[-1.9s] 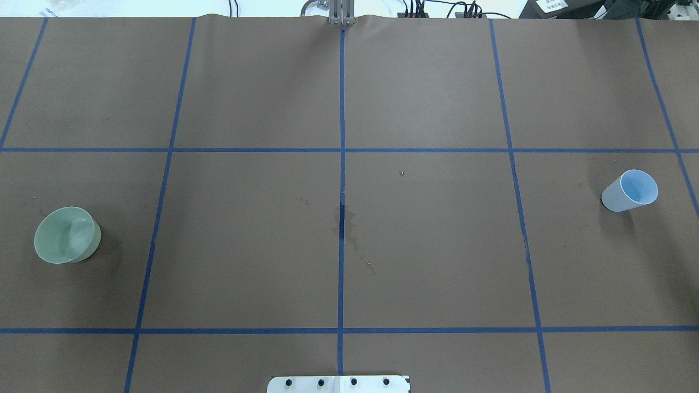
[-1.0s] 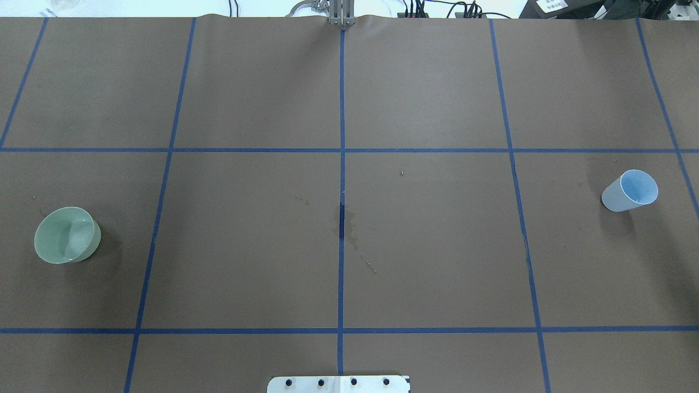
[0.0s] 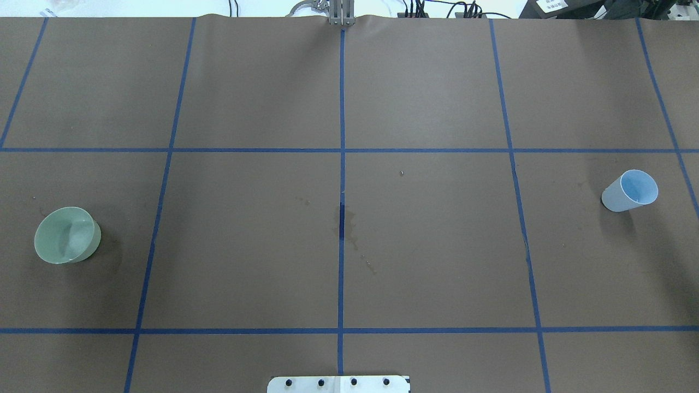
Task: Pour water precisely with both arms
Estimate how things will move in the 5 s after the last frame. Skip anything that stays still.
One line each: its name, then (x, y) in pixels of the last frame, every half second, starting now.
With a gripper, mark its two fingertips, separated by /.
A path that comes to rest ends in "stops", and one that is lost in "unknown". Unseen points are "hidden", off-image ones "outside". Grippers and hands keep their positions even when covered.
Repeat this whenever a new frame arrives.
pale green bowl: (68, 235) (68, 235) (68, 235) (68, 235) (72, 235) (115, 214) (206, 195) (295, 203) (335, 209) (347, 213) (348, 213)
robot's left gripper: outside outside/(2, 181) (12, 213)/(49, 221) (19, 225)/(55, 233) (36, 232)/(54, 235) (83, 221)/(84, 221) (181, 195)/(182, 195) (280, 207)/(281, 207) (314, 215)/(315, 215) (321, 218)/(322, 218) (321, 218)/(322, 218)

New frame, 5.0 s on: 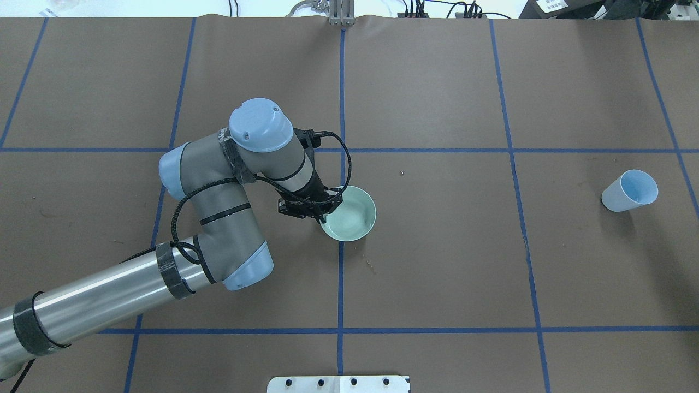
robot's left gripper: (321, 218)/(322, 218) (319, 216)/(320, 215) (309, 218)/(313, 217) (305, 219)/(320, 216) (280, 195)/(306, 189) (219, 189)/(248, 183) (208, 188)/(237, 183) stops
robot's right gripper: outside outside outside outside outside outside (678, 208)/outside (671, 211)/(692, 188) (660, 217)/(682, 191) (649, 219)/(670, 192) (637, 216)/(657, 191)

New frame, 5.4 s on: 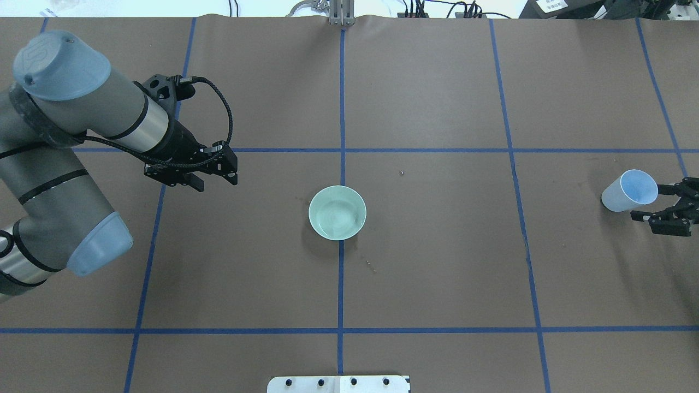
light blue cup: (630, 190) (630, 190) (630, 190) (630, 190) (630, 190) (630, 190) (630, 190) (630, 190) (627, 188) (622, 184) (609, 171)
robot's right gripper: (632, 214)/(652, 190) (627, 211)/(647, 187) (625, 209)/(645, 185) (622, 209)/(643, 186) (620, 211)/(640, 187) (617, 211)/(637, 187) (616, 207)/(637, 184) (613, 205)/(633, 182) (612, 204)/(631, 183) (608, 200)/(624, 182) (590, 182)/(606, 165)

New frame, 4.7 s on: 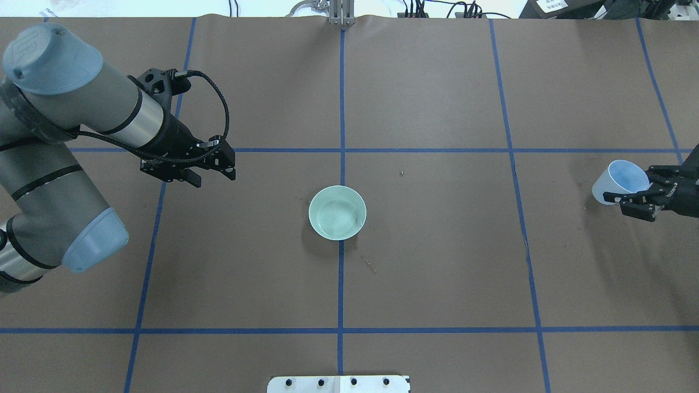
light blue cup: (620, 182) (602, 164) (550, 148) (489, 146) (459, 152) hidden hidden hidden hidden hidden hidden
robot's left gripper: (201, 182)/(233, 175) (194, 175)/(226, 167) (163, 166)/(194, 162) (137, 156)/(168, 154) (117, 148)/(147, 148) (102, 146)/(132, 146) (86, 144)/(117, 146) stops
robot's right gripper: (604, 195)/(619, 177) (579, 172)/(596, 155) (530, 153)/(550, 136) (461, 162)/(484, 143) (402, 208)/(426, 186) (377, 227)/(400, 203) (362, 227)/(385, 204) (361, 231)/(381, 206) stops

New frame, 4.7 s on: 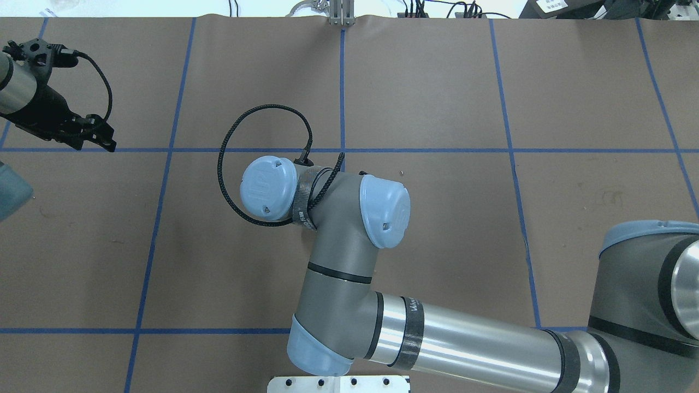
light blue cup: hidden hidden (370, 212) (367, 209) hidden hidden hidden (538, 164) (581, 159) (596, 159) (601, 159)
robot's right gripper: (363, 233)/(378, 204) (364, 231)/(378, 201) (364, 227)/(376, 197) (360, 222)/(373, 192) (368, 224)/(383, 194) (385, 217)/(406, 192) (452, 197)/(477, 174) (535, 176)/(562, 158) (559, 172)/(585, 161) (576, 169)/(599, 158) (582, 168)/(605, 158)

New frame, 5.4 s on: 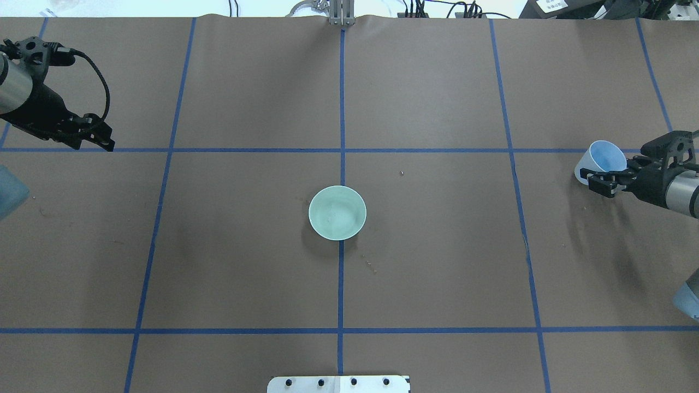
robot's left gripper: (80, 145)/(111, 147) (80, 145)/(111, 147) (80, 145)/(111, 147) (79, 146)/(110, 148) (78, 146)/(110, 148) (77, 146)/(109, 148) (98, 148)/(131, 148) (215, 184)/(248, 180) (278, 196)/(309, 193) (292, 212)/(317, 211) (296, 219)/(317, 218)
robot's right gripper: (581, 172)/(604, 161) (580, 174)/(603, 163) (579, 179)/(610, 165) (595, 189)/(626, 174) (624, 209)/(654, 194) (653, 214)/(684, 200) (687, 187)/outside outside outside stops

